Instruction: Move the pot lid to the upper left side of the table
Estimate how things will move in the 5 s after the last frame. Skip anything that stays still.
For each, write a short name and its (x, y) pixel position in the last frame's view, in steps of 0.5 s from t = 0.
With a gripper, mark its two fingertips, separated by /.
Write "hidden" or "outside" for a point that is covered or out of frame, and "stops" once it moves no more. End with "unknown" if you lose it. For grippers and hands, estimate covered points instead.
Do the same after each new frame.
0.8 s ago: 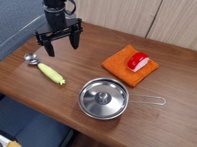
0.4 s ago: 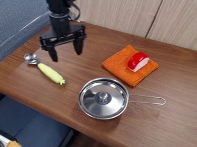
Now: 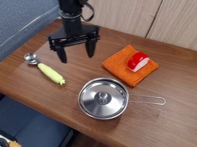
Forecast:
steel pot lid: (103, 100) (103, 100) (103, 100) (103, 100) (103, 100) (103, 101) (103, 85) (104, 56) (98, 41) (88, 33) (80, 36)
black robot gripper: (65, 63)/(91, 57) (82, 80)/(111, 78) (91, 94)/(120, 93) (93, 97)/(117, 96) (96, 100)/(113, 99) (98, 102)/(110, 102) (98, 86)/(109, 86) (99, 59)/(109, 57) (94, 43)/(102, 42) (85, 34)/(92, 33) (75, 38)/(84, 36)

